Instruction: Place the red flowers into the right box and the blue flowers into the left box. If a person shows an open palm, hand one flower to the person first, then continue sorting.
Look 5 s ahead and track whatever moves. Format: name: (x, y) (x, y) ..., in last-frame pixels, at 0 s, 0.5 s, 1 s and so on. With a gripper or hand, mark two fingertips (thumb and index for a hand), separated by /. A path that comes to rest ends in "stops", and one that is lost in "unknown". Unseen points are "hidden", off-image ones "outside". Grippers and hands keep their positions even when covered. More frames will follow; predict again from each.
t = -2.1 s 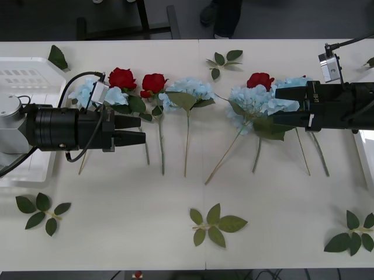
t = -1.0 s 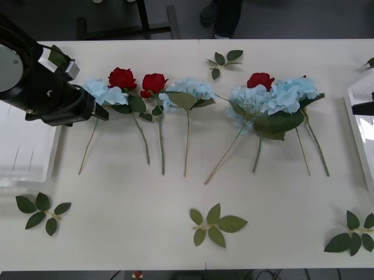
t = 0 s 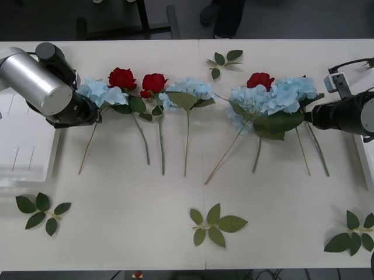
red rose: (307, 114) (307, 114) (306, 113) (306, 114) (312, 115) (325, 102) (338, 70) (303, 52) (268, 34) (250, 23) (243, 18)
blue hydrangea: (291, 111) (290, 110) (287, 109) (285, 109) (285, 110) (286, 112) (286, 118) stops
human hand: outside outside outside outside (171, 71)/(198, 99) (166, 76)/(193, 103) (165, 78)/(192, 105) outside outside outside outside
robot's left gripper: (99, 119)/(68, 122) (114, 128)/(84, 131) (105, 125)/(93, 125) (100, 126)/(99, 126) stops
robot's right gripper: (304, 115)/(331, 109) (298, 115)/(325, 111) (291, 108)/(311, 105) (301, 109)/(301, 109) (307, 109)/(307, 109) (320, 103)/(321, 104) (329, 65)/(329, 65) (279, 32)/(280, 32) outside outside outside

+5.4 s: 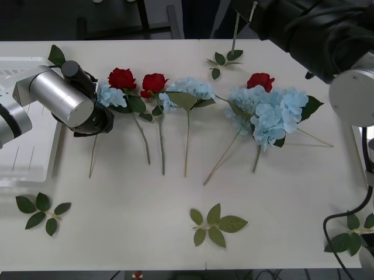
blue hydrangea: (99, 114) (99, 114) (99, 114) (85, 106) (51, 85) (17, 64) (9, 75) (7, 95) (14, 108) stops
blue hydrangea: (286, 118) (286, 118) (286, 118) (285, 119) (282, 120) (280, 122) (292, 90) (309, 50) (241, 49) (202, 45) (203, 45)
robot's left gripper: (101, 127)/(101, 127) (101, 127)/(101, 127) (101, 127)/(101, 127) (100, 127)/(100, 127) (53, 119)/(53, 119) (10, 90)/(10, 90) outside outside (8, 115)/outside (32, 118)/outside (71, 108)/(46, 112)
robot's right gripper: outside (320, 82)/(359, 74) (357, 128)/outside (318, 141)/(336, 116) (283, 148)/(298, 124) (283, 136)/(285, 133) (310, 108)/(310, 108) (290, 73)/(290, 73) (225, 69)/(225, 69) (183, 66)/(183, 66) (183, 65)/(183, 65)

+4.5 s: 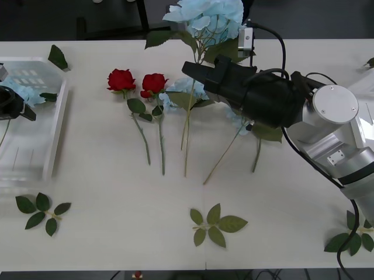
blue hydrangea: (202, 45) (203, 45) (203, 44) (204, 43) (204, 43) (205, 43) (203, 42) (210, 48) stops
human hand: outside outside outside outside outside outside (203, 0)/(215, 13) outside (215, 79)/(224, 102) (204, 85)/(211, 109) (204, 84)/(212, 108)
robot's left gripper: (32, 118)/outside (71, 108)/(46, 112) (116, 127)/(118, 117) (179, 120)/(182, 112) (189, 113)/(191, 107) (190, 109)/(191, 108) stops
robot's right gripper: (183, 66)/(183, 66) (183, 65)/(183, 65) (183, 64)/(183, 64) (183, 63)/(183, 64) (184, 61)/(184, 62) (184, 61)/(184, 61) (183, 58)/(186, 63) (218, 54)/(220, 67) (262, 90)/(269, 93) (265, 118)/(283, 114) (292, 107)/(315, 103)

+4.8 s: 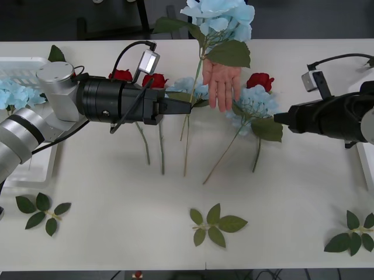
red rose: (259, 111) (259, 111) (259, 111) (259, 111) (256, 111) (258, 98) (293, 61) (295, 50) (275, 26) stops
blue hydrangea: (247, 123) (247, 123) (245, 123) (237, 125) (233, 126) (232, 122) (234, 124) stops
human hand: (205, 84)/(213, 108) (202, 85)/(212, 108) (200, 85)/(210, 108) (196, 84)/(207, 106) (195, 84)/(207, 108) (194, 88)/(208, 112) (206, 67)/(224, 87) outside outside outside outside
robot's right gripper: (275, 117)/(296, 112) (303, 103)/(327, 101) (264, 94)/(286, 95) (253, 113)/(273, 110) (253, 106)/(255, 106) (254, 97)/(254, 97) (289, 51)/(289, 51) outside outside outside outside

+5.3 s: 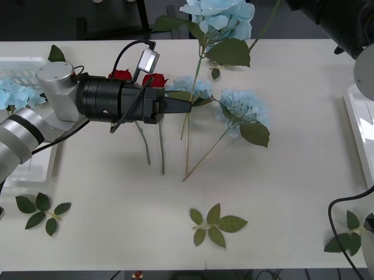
blue hydrangea: (210, 47) (207, 51) (202, 60) (140, 85) (53, 83) (4, 75) (3, 86) stops
blue hydrangea: (235, 124) (235, 124) (235, 124) (235, 124) (235, 124) (237, 124) (243, 123) (240, 121) (248, 73) (233, 63) (218, 52)
robot's left gripper: (191, 106)/(191, 106) (191, 106)/(191, 106) (182, 113)/(182, 113) (112, 120)/(111, 120) (13, 106)/(13, 106) outside outside outside (17, 133)/outside (51, 103)/(19, 119) (124, 109)/(95, 123)
robot's right gripper: outside (300, 27)/(336, 21) (297, 105)/(322, 107) (254, 128)/(272, 136) (219, 129)/(241, 140) (217, 115)/(238, 128) (240, 121)/(255, 129) (239, 122)/(240, 123) (246, 80)/(246, 80) (247, 27)/(247, 27) (204, 27)/(204, 27)

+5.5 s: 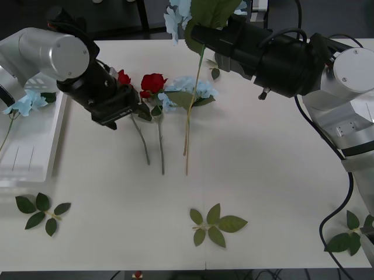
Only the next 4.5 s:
blue hydrangea: (203, 42) (203, 41) (203, 41) (204, 40) (204, 40) (204, 40) (205, 39) (206, 38) (193, 38) (146, 40)
robot's left gripper: (147, 112)/(118, 126) (139, 77)/(131, 90) (142, 57)/(146, 70) (179, 59)/(180, 72) (192, 74)/(196, 88) (197, 73)/(199, 82) (198, 76)/(198, 76) (198, 76)/(198, 76) (190, 75)/(190, 75) (126, 79)/(126, 79)
robot's right gripper: (191, 30)/(191, 30) (191, 28)/(191, 28) (192, 28)/(192, 28) (192, 26)/(192, 27) (192, 25)/(192, 26) (192, 25)/(192, 25) (193, 21)/(194, 26) (208, 20)/(209, 39) (276, 74)/(284, 81) (272, 77)/(289, 77)

